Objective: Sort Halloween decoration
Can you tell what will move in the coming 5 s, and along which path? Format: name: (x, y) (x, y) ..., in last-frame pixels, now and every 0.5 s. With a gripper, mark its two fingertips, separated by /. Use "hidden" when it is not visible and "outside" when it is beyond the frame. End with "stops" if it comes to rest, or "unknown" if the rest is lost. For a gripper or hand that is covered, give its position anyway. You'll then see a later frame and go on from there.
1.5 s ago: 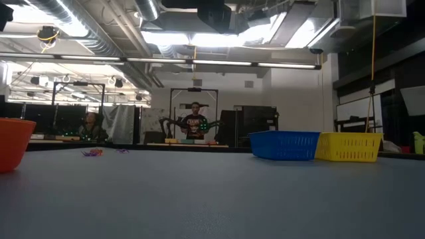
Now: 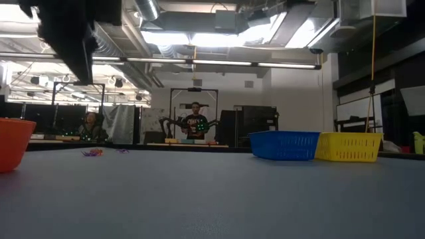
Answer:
robot's left gripper: (91, 87)/(86, 83) (96, 131)/(99, 132) (94, 146)/(98, 147) (90, 154)/(94, 156) (89, 155)/(93, 156) (89, 156)/(92, 156) (90, 156)/(91, 156) (95, 155)/(95, 155) (108, 145)/(108, 145) (181, 76)/(181, 76) (235, 86)/(235, 86)
robot's right gripper: outside/(282, 2) (304, 27)/(296, 39) (303, 31)/(295, 43) stops

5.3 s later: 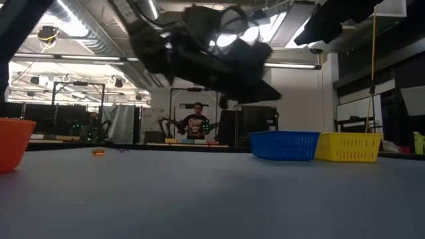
robot's left gripper: (277, 95)/(277, 95) (283, 105)/(284, 104) (277, 107)/(284, 105) (277, 107)/(284, 104) (276, 112)/(283, 109) stops
robot's right gripper: (305, 30)/(296, 42) (317, 23)/(304, 39) (317, 23)/(304, 39) (322, 19)/(308, 38) outside outside outside outside outside outside outside

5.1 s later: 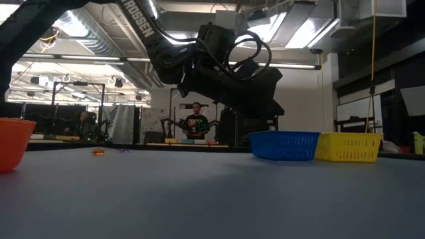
robot's left gripper: (276, 113)/(282, 111) (276, 113)/(282, 111) (284, 89)/(290, 86) (283, 50)/(284, 49) (290, 6)/(285, 4) outside outside outside outside outside outside
robot's right gripper: outside outside outside outside/(410, 97) (350, 56)/(335, 67) outside/(282, 18) outside outside outside outside outside

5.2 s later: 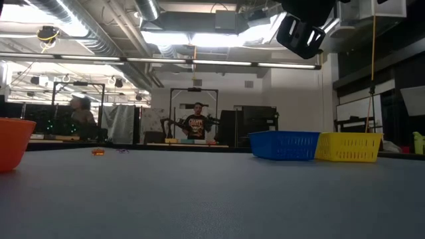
robot's left gripper: outside outside (205, 48)/(197, 45) (51, 25)/(33, 14) outside outside outside outside (88, 94)/(94, 98) (118, 107)/(126, 109) (102, 123)/(111, 126)
robot's right gripper: outside outside outside/(274, 23) (309, 2)/(291, 54) (308, 6)/(290, 56) (307, 6)/(290, 56) (308, 6)/(290, 56) (298, 13)/(284, 59) (294, 17)/(281, 60) (287, 21)/(277, 62) (288, 22)/(276, 62)

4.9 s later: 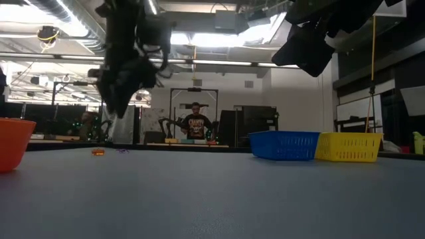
small translucent orange pumpkin: (98, 152) (98, 152) (98, 152) (99, 152) (99, 152) (99, 152) (108, 148) (139, 123) (180, 85) (222, 47) (233, 34)
robot's left gripper: (112, 114)/(120, 117) (97, 148)/(106, 151) (95, 153)/(104, 156) (97, 153)/(105, 156) (99, 154)/(104, 155) (100, 154)/(104, 155) (100, 154)/(104, 155) (136, 136)/(141, 135) (192, 101)/(196, 93) (227, 52)/(229, 40) (234, 36)/(235, 23)
robot's right gripper: (288, 22)/(276, 62) (291, 28)/(279, 66) (291, 28)/(279, 66) (291, 28)/(279, 66) (291, 28)/(279, 66) (291, 28)/(279, 66) (291, 28)/(279, 66) (291, 28)/(278, 66) (249, 53)/(248, 61) (231, 23)/(233, 27) (229, 19)/(231, 18)

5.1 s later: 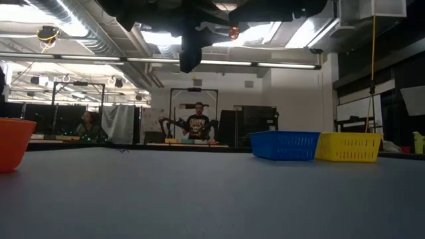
robot's left gripper: (234, 35)/(235, 22) (234, 34)/(235, 21) (239, 21)/(239, 7) (242, 4)/outside (242, 4)/outside (242, 4)/outside (242, 4)/outside (229, 38)/(231, 20) (230, 47)/(232, 30) stops
robot's right gripper: (229, 19)/(231, 18) (234, 3)/outside (236, 8)/(240, 2) (235, 4)/outside (234, 1)/outside outside (235, 1)/outside (241, 18)/(242, 14) (262, 62)/(262, 55) (303, 111)/(302, 104) (311, 125)/(310, 119)

